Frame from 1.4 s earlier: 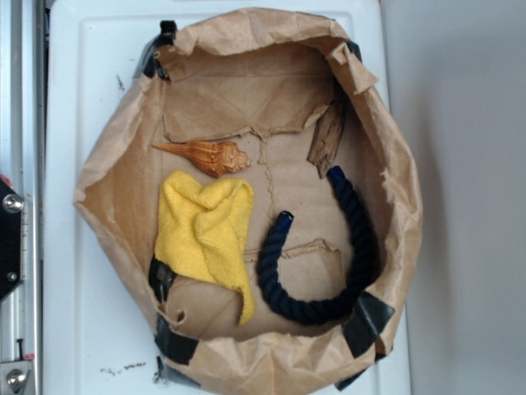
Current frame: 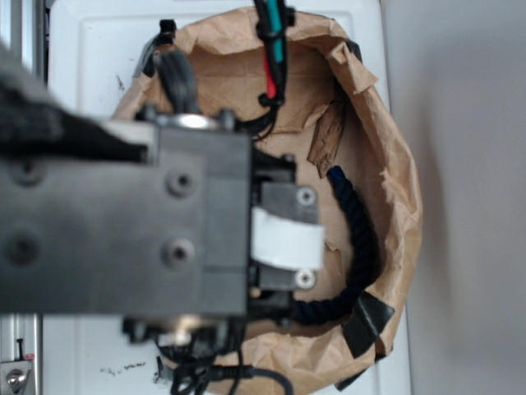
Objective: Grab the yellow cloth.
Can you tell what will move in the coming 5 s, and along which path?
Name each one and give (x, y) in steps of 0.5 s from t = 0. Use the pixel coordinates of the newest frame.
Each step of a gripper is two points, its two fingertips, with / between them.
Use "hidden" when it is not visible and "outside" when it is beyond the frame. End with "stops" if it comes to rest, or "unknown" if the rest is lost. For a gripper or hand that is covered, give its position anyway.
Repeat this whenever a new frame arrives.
yellow cloth: hidden hidden hidden (207, 233) (207, 230) (208, 230) (208, 229) (212, 226) hidden hidden (216, 209)
robot gripper: (226, 169)/(226, 276) (229, 174)/(229, 276) (234, 185)/(234, 272) (217, 185)/(214, 258) (207, 197)/(199, 255) (206, 215)/(202, 239) (204, 215)/(201, 231) (210, 212)/(207, 229) (240, 219)/(236, 235) (266, 214)/(262, 236) (263, 155)/(256, 208)

